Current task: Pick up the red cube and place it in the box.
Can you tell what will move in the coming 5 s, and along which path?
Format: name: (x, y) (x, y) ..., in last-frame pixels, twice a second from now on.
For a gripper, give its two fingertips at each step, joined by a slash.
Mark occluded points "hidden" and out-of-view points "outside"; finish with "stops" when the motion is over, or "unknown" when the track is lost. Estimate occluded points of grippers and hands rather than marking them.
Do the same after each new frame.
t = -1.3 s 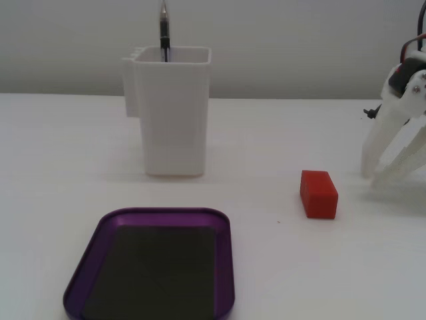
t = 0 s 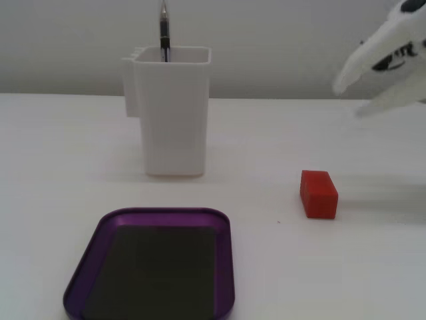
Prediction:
red cube: (319, 194) (319, 194) (319, 194) (319, 194) (320, 137) (309, 126) (265, 178) (204, 250) (193, 244) (186, 248) (183, 252)
gripper: (355, 114)/(345, 102) (346, 140)/(307, 137) (324, 174)/(283, 173) (329, 203)/(291, 200) (310, 165)/(301, 164) (374, 82)/(368, 75) (219, 174)/(206, 168) (192, 245)/(181, 242) (191, 242)/(180, 239) (195, 241)/(169, 235) (193, 99)/(150, 81)

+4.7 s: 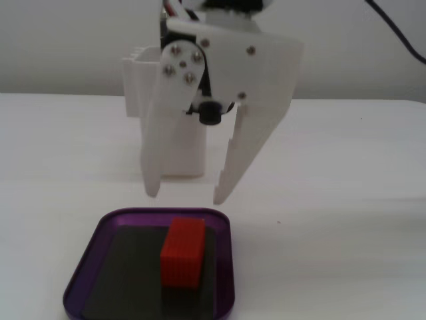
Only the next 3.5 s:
gripper: (198, 207)/(165, 200) (228, 28)/(186, 2) (355, 28)/(326, 9) (357, 100)/(336, 79) (350, 162)/(331, 144) (367, 182)/(366, 181) stops

